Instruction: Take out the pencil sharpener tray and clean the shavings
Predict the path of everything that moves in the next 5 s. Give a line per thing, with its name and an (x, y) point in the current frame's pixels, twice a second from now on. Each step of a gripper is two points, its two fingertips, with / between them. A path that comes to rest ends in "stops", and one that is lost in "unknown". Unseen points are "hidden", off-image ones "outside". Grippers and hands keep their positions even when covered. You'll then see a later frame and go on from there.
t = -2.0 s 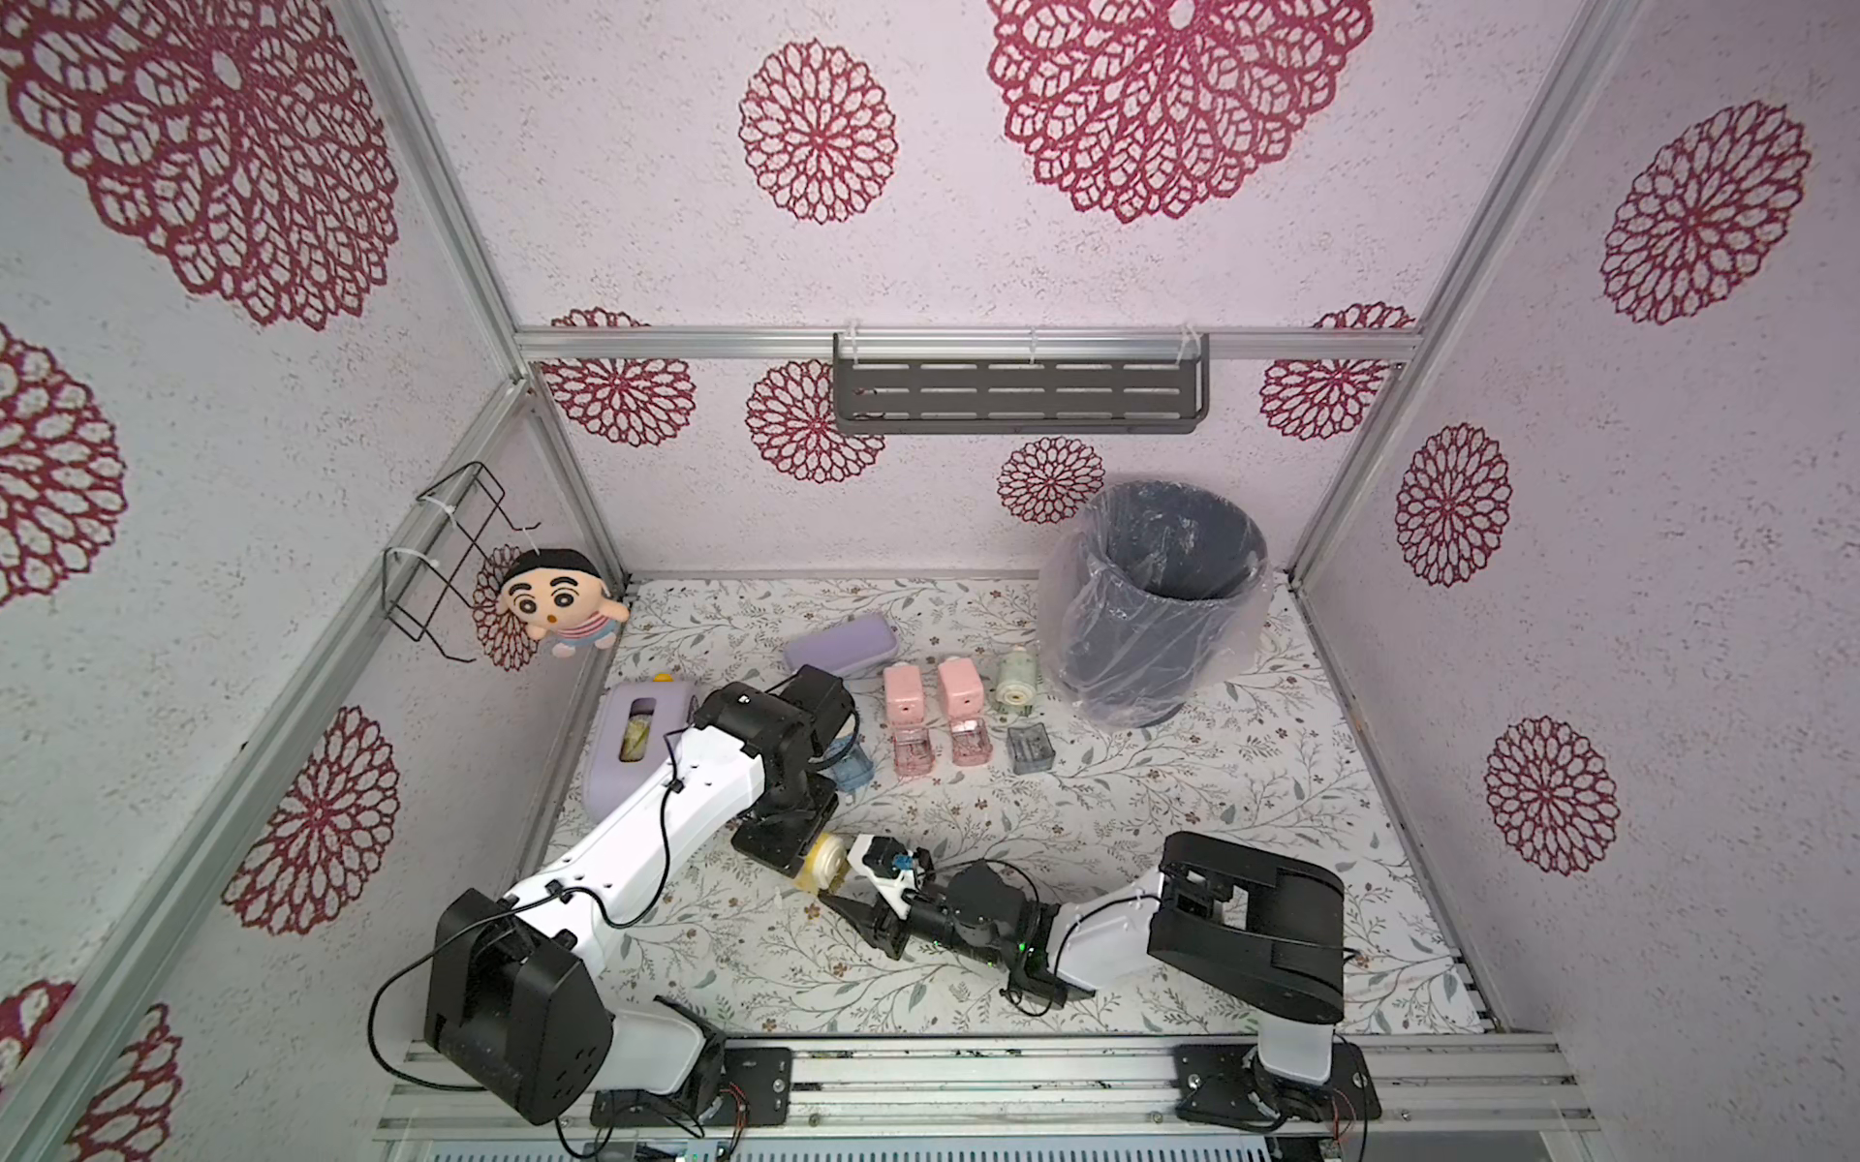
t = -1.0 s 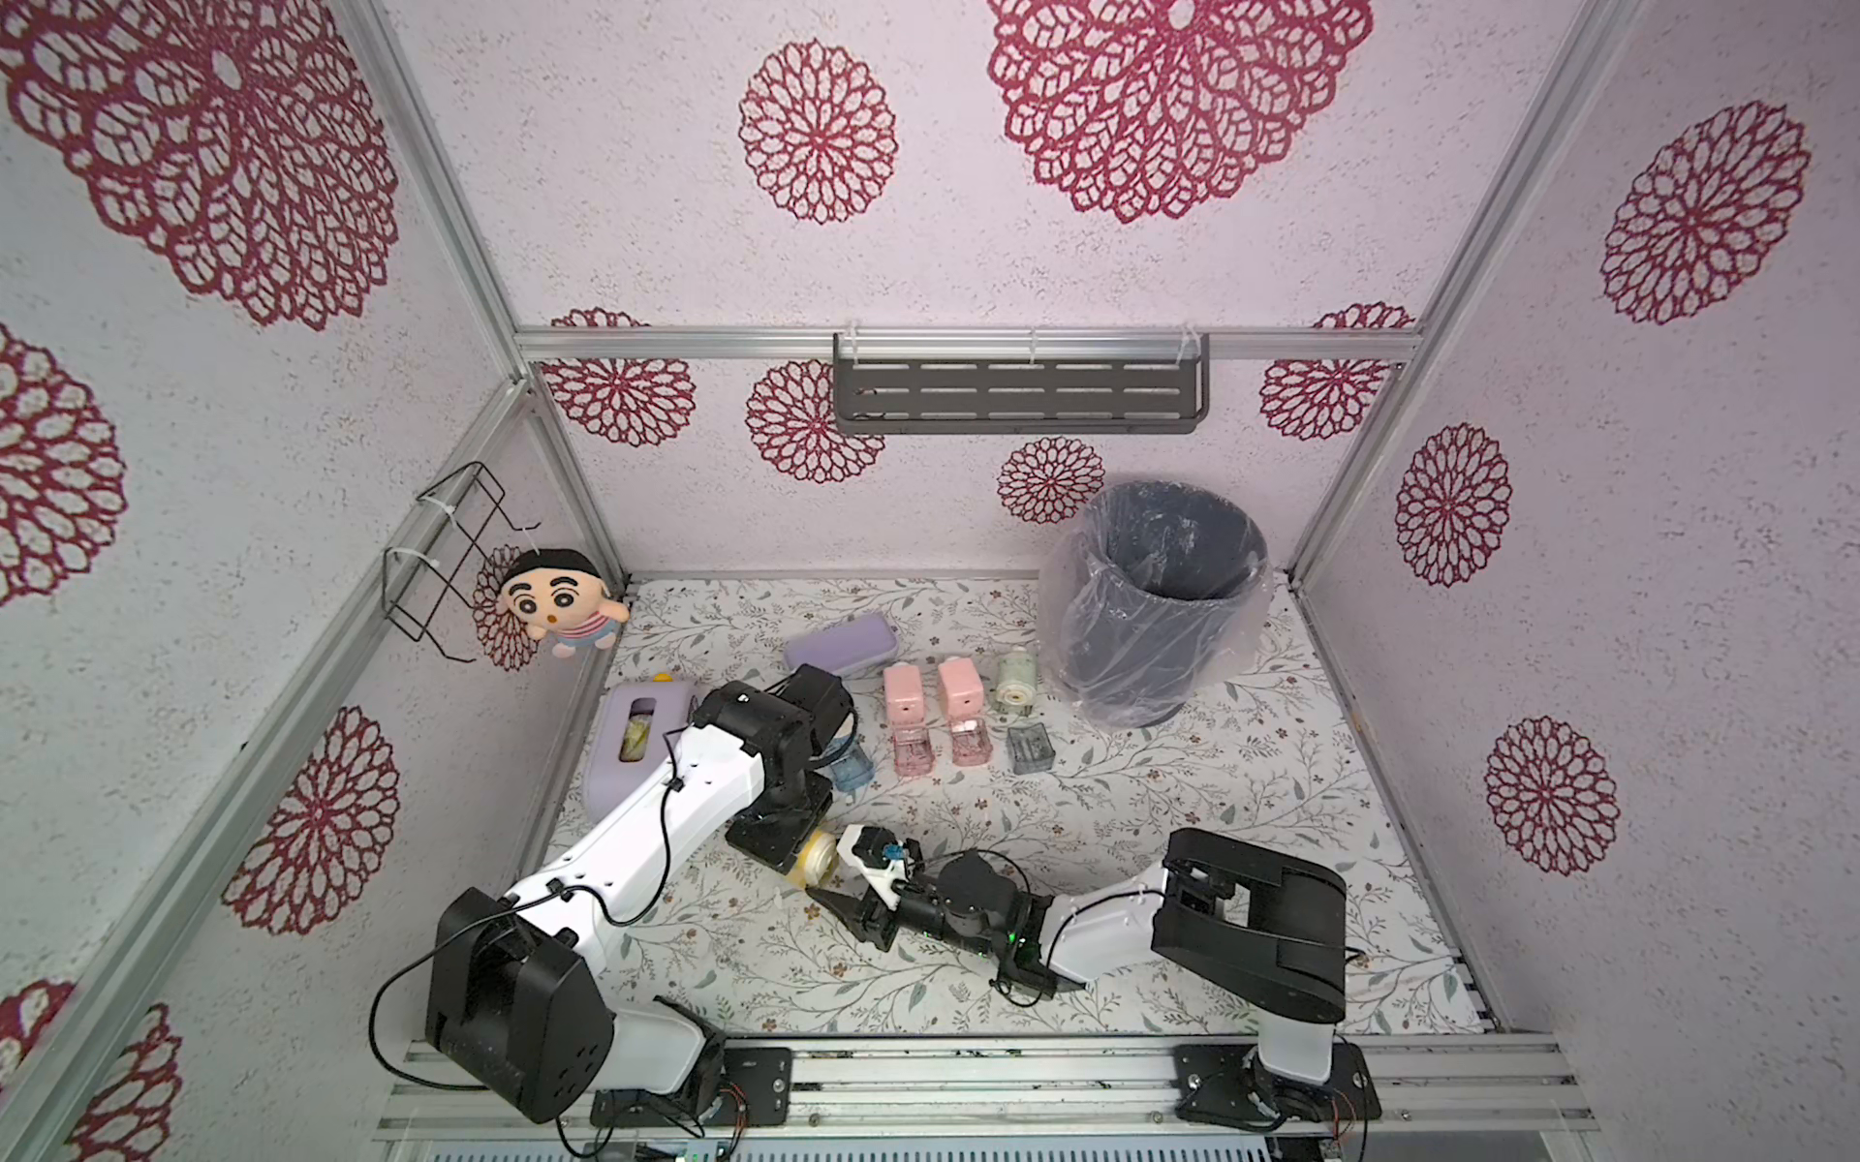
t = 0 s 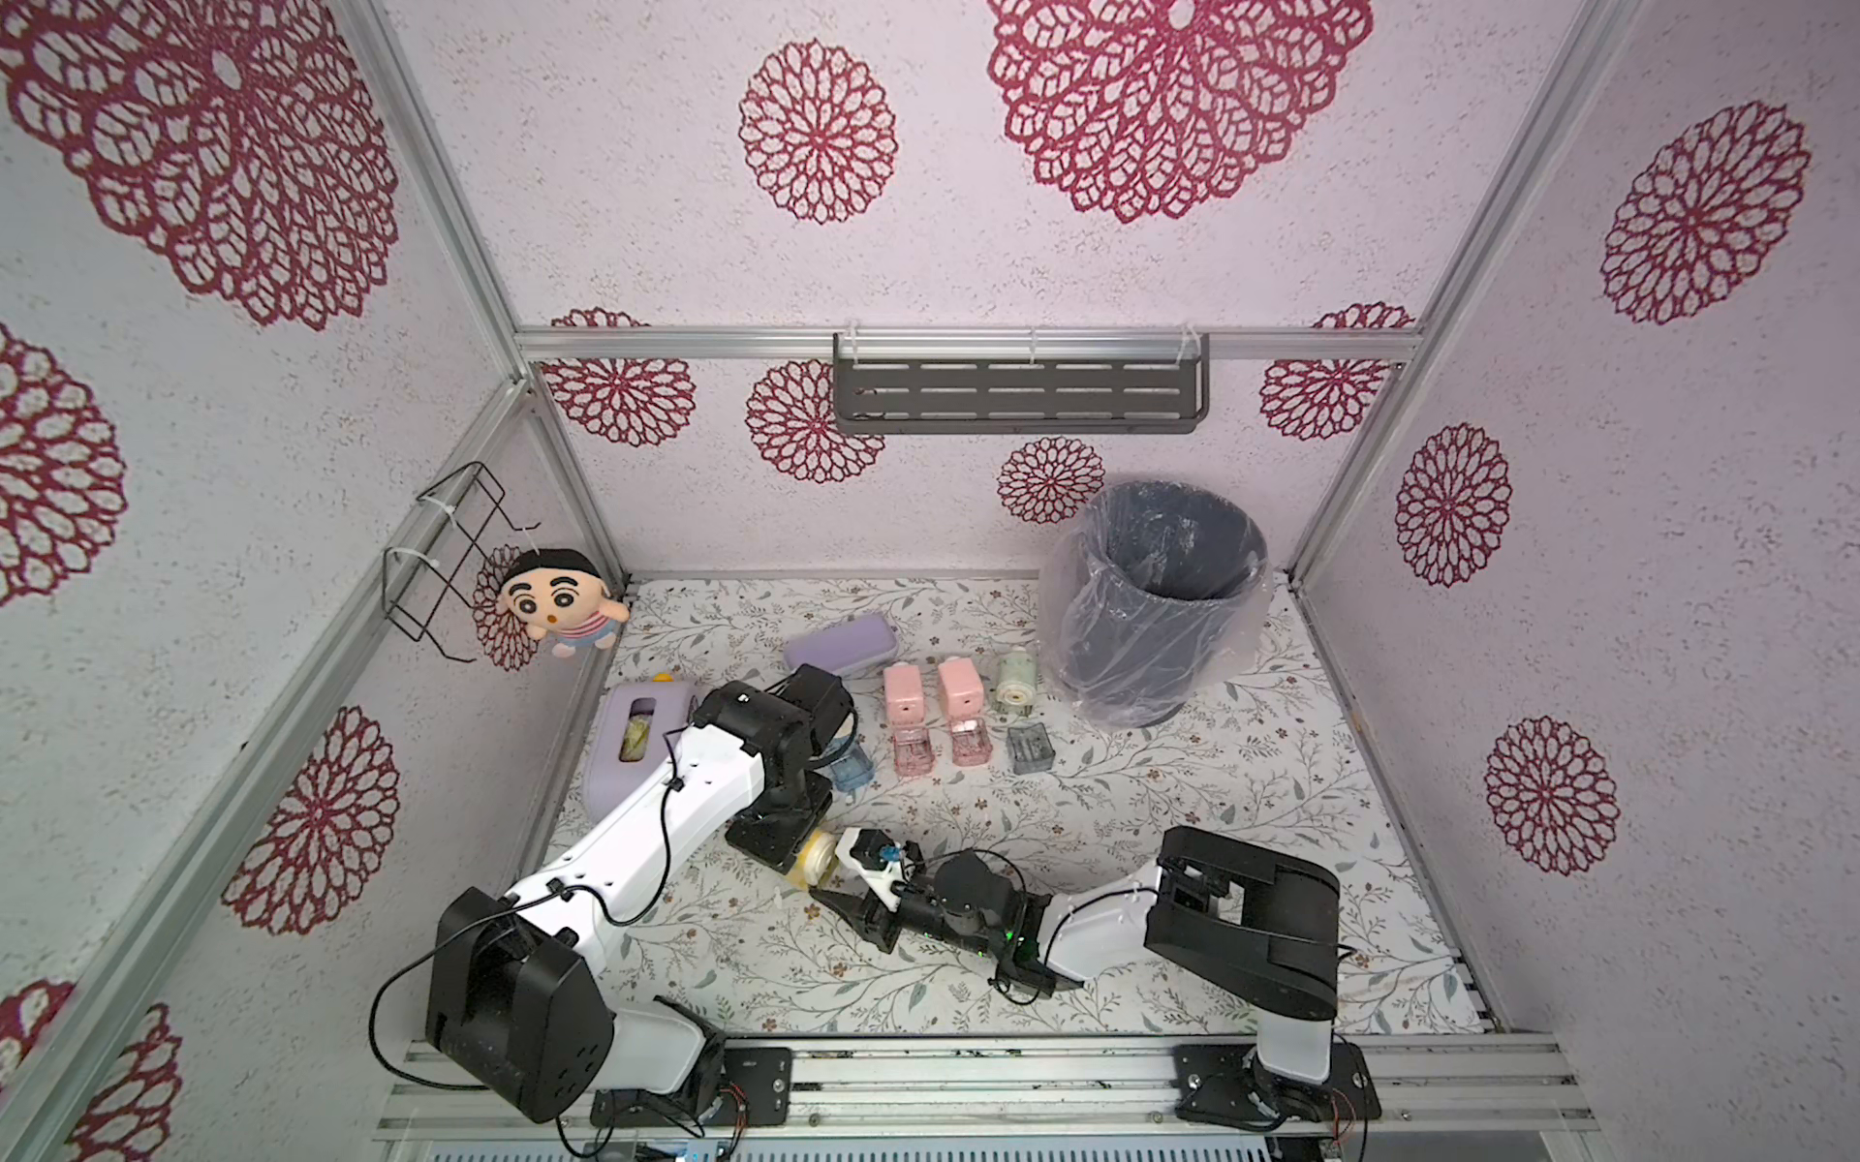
yellow pencil sharpener: (808, 851) (812, 853) (816, 852) (821, 851) (824, 850) (823, 846) (820, 842) (812, 842) (793, 852) (774, 862) (758, 868)
translucent yellow shavings tray: (814, 866) (818, 868) (822, 867) (826, 866) (833, 864) (838, 863) (841, 863) stops
robot's left gripper: (779, 867)/(802, 830) (781, 868)/(804, 831) (786, 869)/(809, 833) (792, 867)/(815, 831) (797, 865)/(820, 829) (790, 858)/(813, 823) (787, 857)/(810, 822) (789, 852)/(812, 817) (786, 852)/(809, 817) (750, 878)/(774, 842) (735, 888)/(756, 852)
robot's right gripper: (814, 890)/(833, 853) (818, 892)/(837, 855) (824, 893)/(843, 857) (831, 892)/(849, 856) (841, 891)/(859, 856) (835, 896)/(863, 844) (820, 887)/(845, 841) (823, 876)/(844, 838) (833, 882)/(852, 847) (859, 897)/(877, 862) (860, 897)/(878, 862)

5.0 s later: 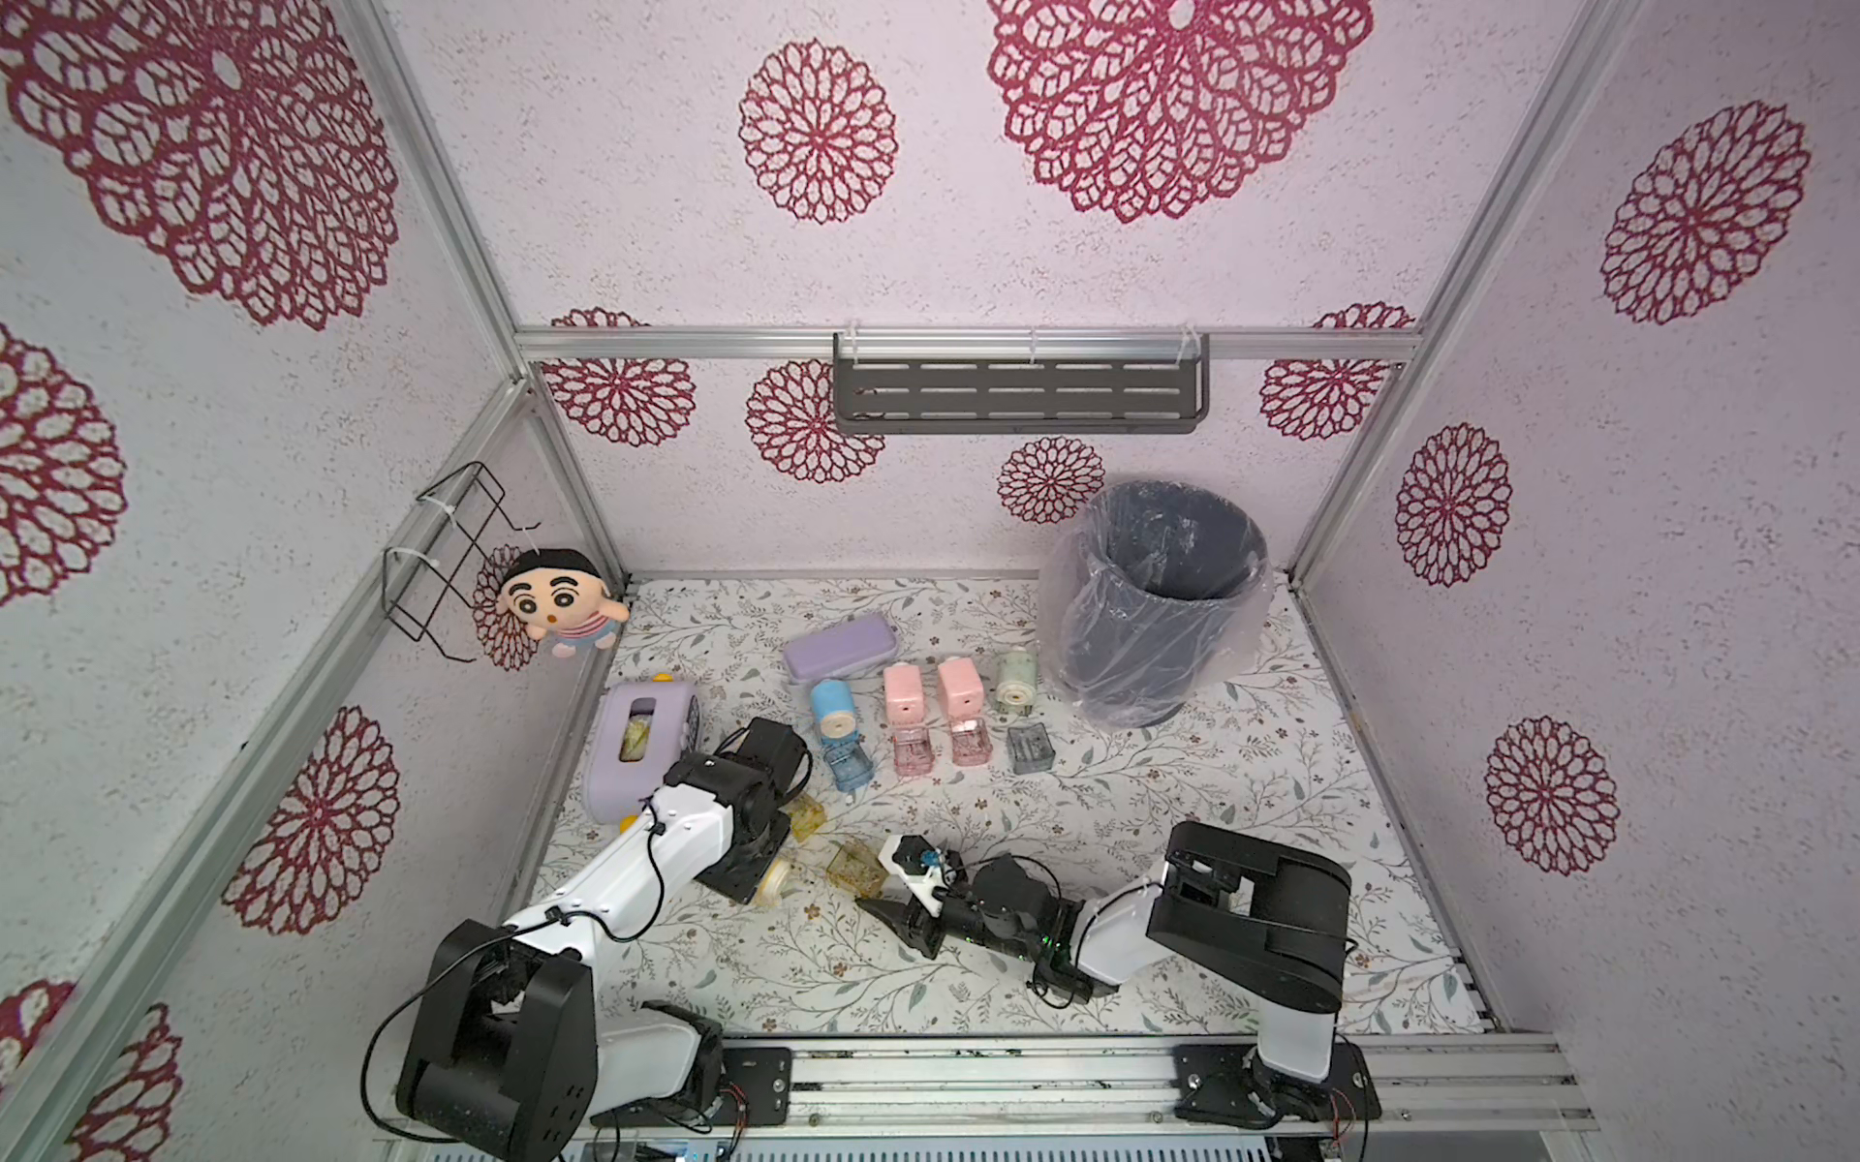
translucent yellow shavings tray: (854, 869) (843, 866) (837, 869) (883, 858) (988, 816) (1061, 741) (1105, 658) (1145, 583) (1176, 519) (1174, 500) (1170, 487)
robot's left gripper: (735, 888)/(756, 852) (726, 875)/(748, 834) (715, 886)/(755, 813) (746, 805)/(795, 744) (829, 747)/(884, 709) (892, 730)/(952, 724) stops
robot's right gripper: (860, 898)/(878, 863) (847, 897)/(865, 862) (842, 898)/(860, 863) (885, 888)/(905, 854) (980, 851)/(1008, 824) (1060, 781)/(1095, 765) (1062, 625)/(1102, 616) (1107, 527)/(1145, 528) (1172, 500)/(1188, 531) (1155, 483)/(1144, 521) (1175, 471)/(1156, 508)

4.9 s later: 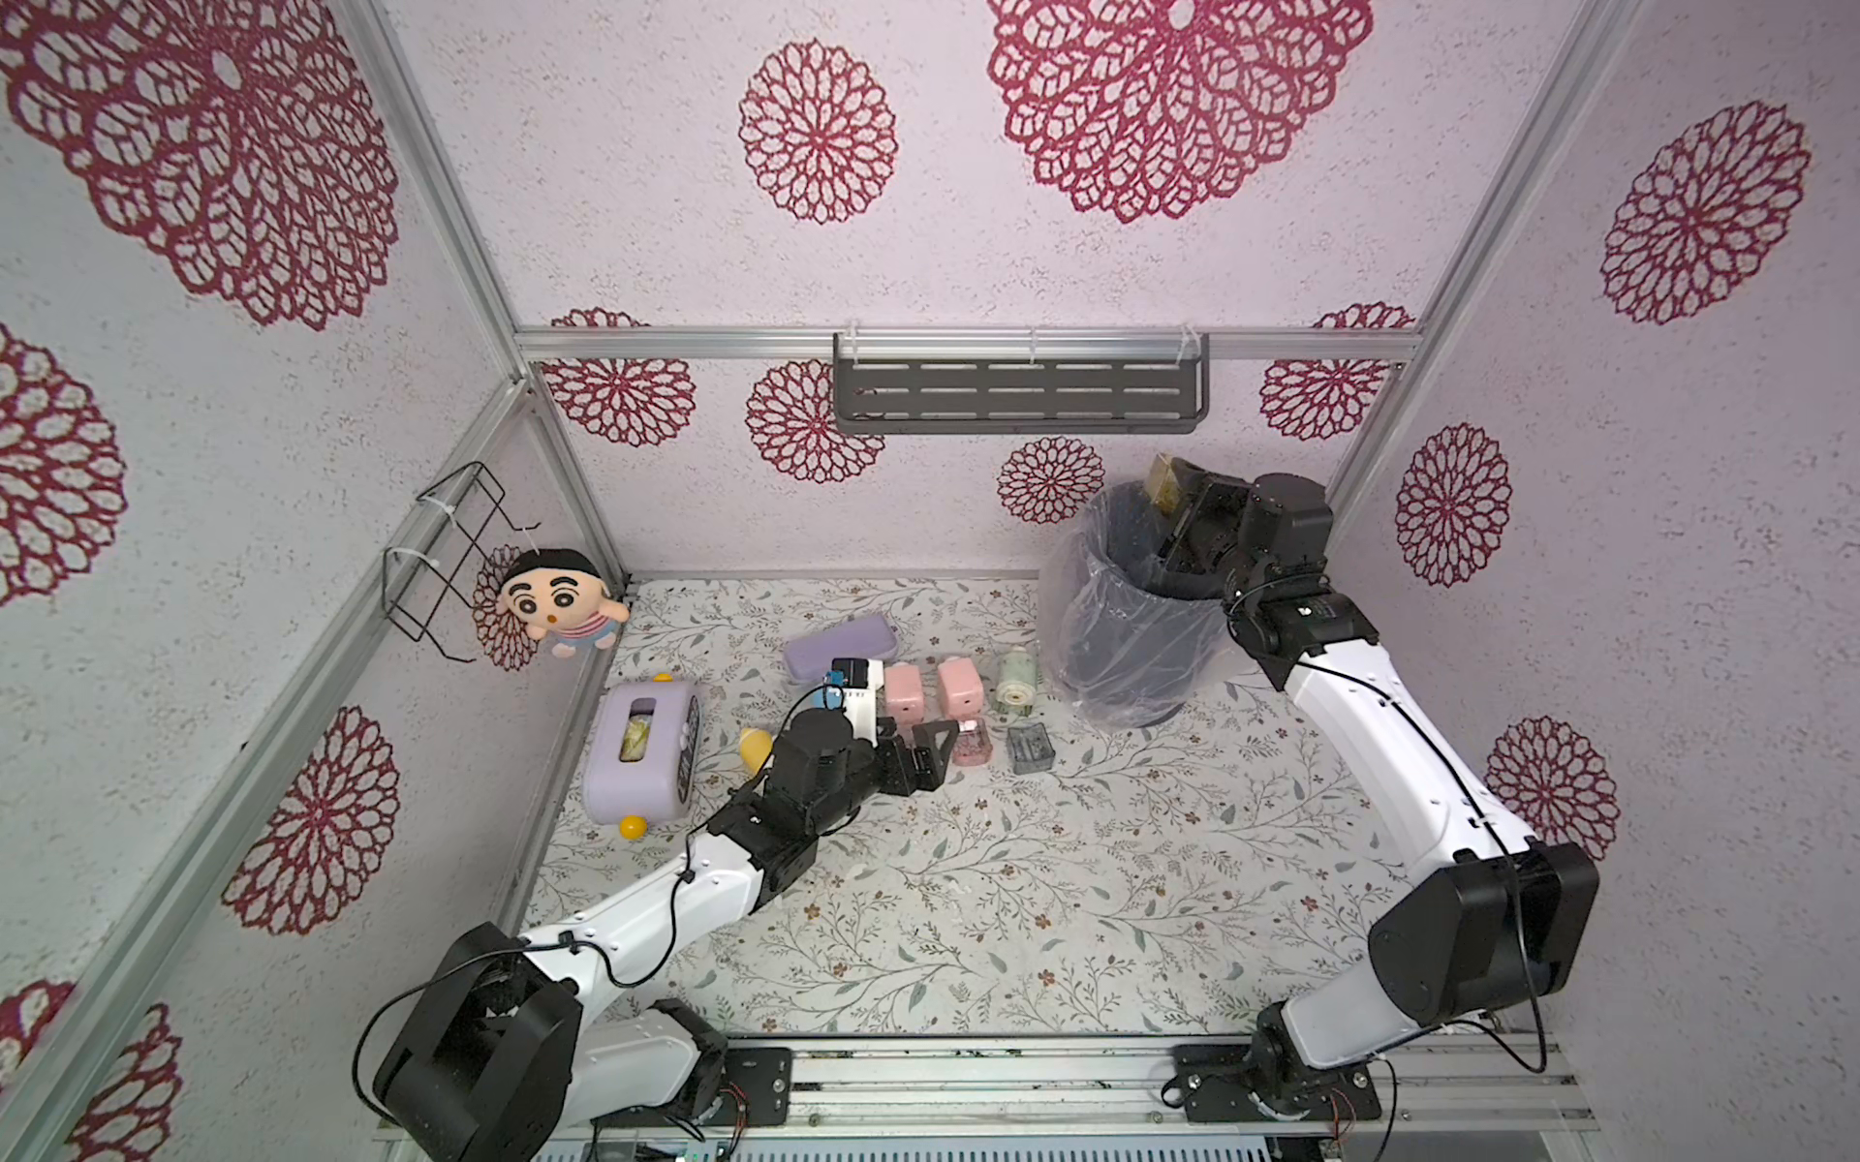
translucent yellow shavings tray: (1171, 485) (1167, 495) (1163, 505) (1160, 514) (1157, 521) (1154, 529) (1154, 543) (1154, 543) (1129, 541) (1088, 622) (1023, 741)
robot's right gripper: (1178, 463)/(1159, 500) (1164, 508)/(1145, 542) (1166, 508)/(1145, 542) (1169, 494)/(1147, 528) (1172, 487)/(1150, 522) (1167, 507)/(1146, 542) (1165, 522)/(1145, 556) (1161, 525)/(1143, 559) (1129, 507)/(1125, 538) (1091, 626)/(1109, 633) (1027, 767)/(1049, 758)

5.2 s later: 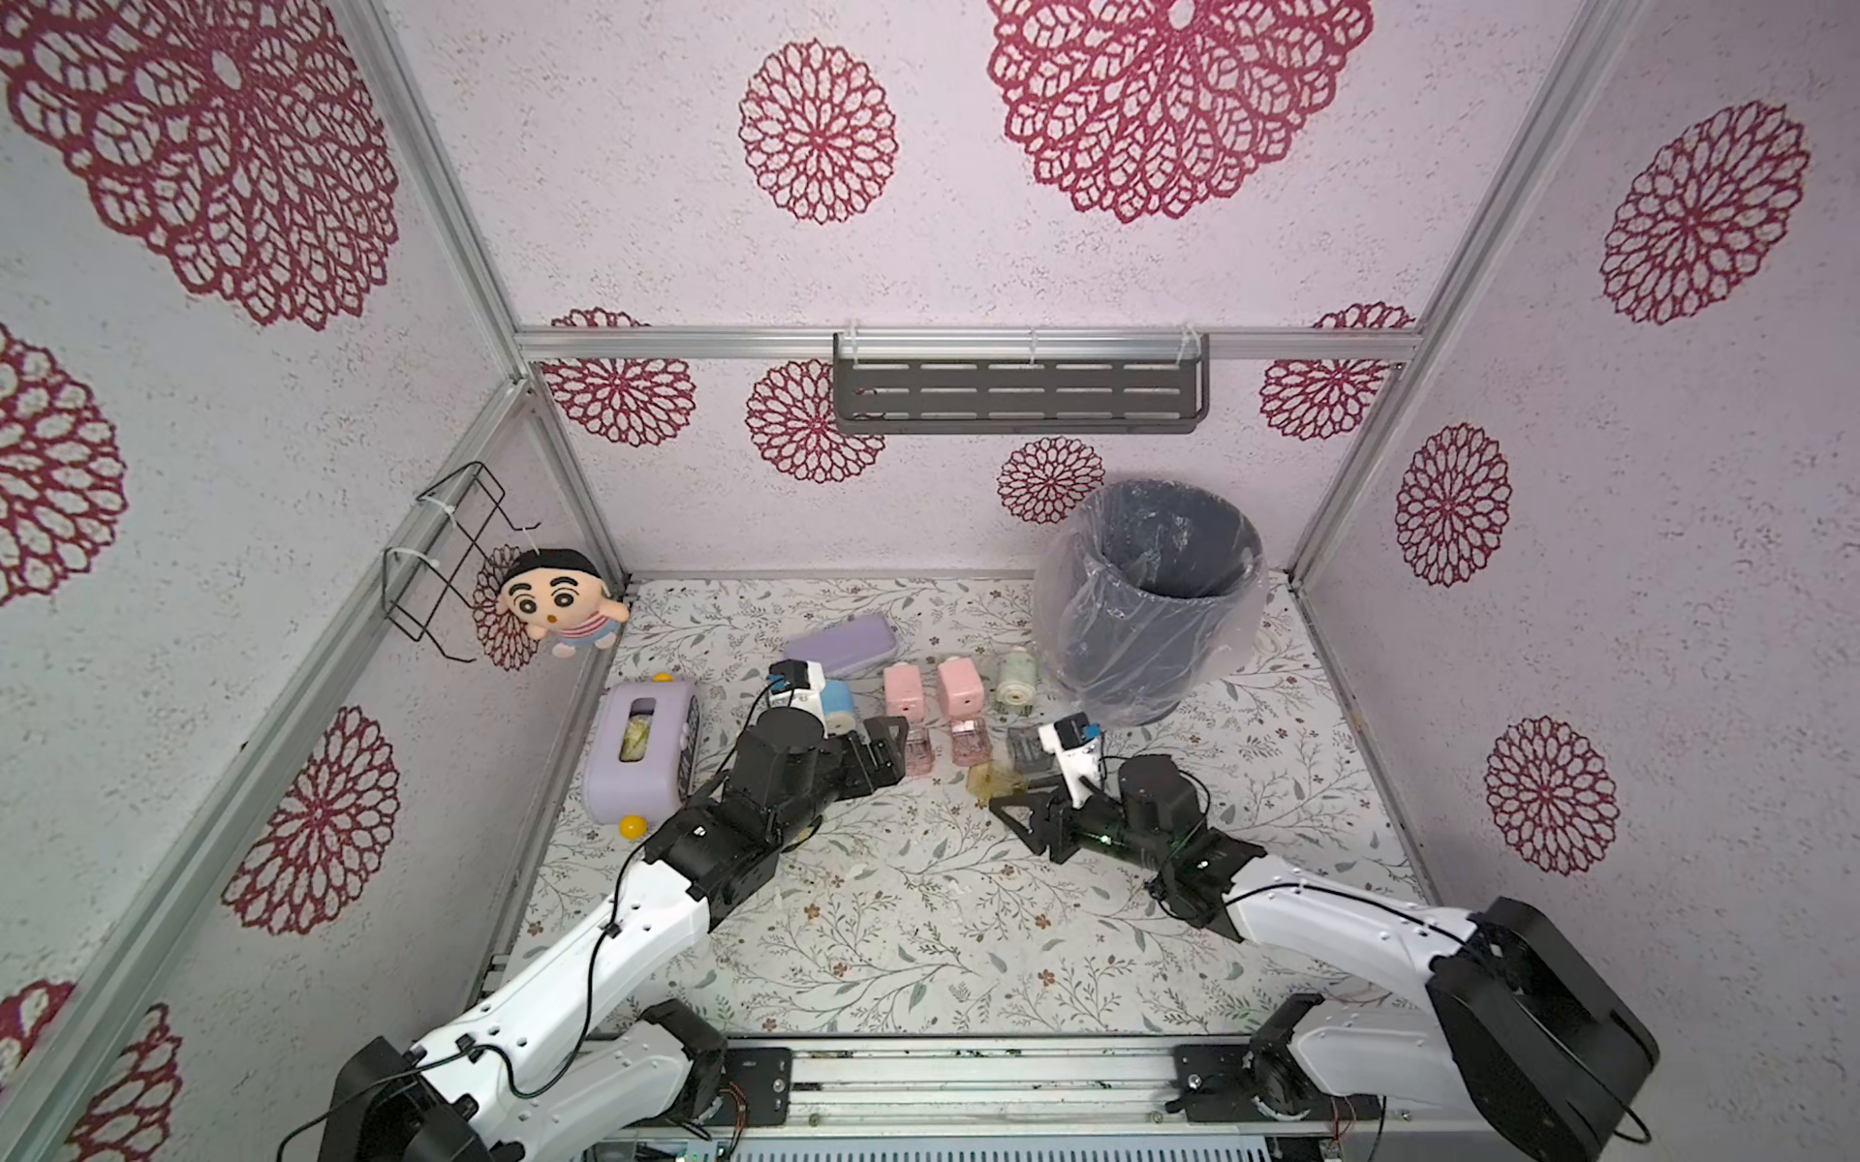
translucent yellow shavings tray: (994, 784) (879, 871) (827, 883) (802, 883) stops
robot's left gripper: (836, 739)/(902, 723) (773, 757)/(833, 723) (769, 761)/(826, 724) (764, 760)/(820, 723) (762, 761)/(818, 724) (737, 757)/(797, 718) (668, 743)/(741, 708) (628, 766)/(712, 732) (601, 799)/(676, 763) (612, 753)/(684, 723) (636, 718)/(708, 699)
robot's right gripper: (989, 807)/(1010, 793) (876, 906)/(894, 876) (830, 914)/(846, 881) (803, 908)/(817, 873) (803, 923)/(824, 871) (822, 916)/(855, 843) (878, 866)/(923, 788) (1060, 736)/(1136, 704) (1249, 751)/(1336, 771) (1245, 759)/(1323, 784) (1223, 741)/(1298, 760)

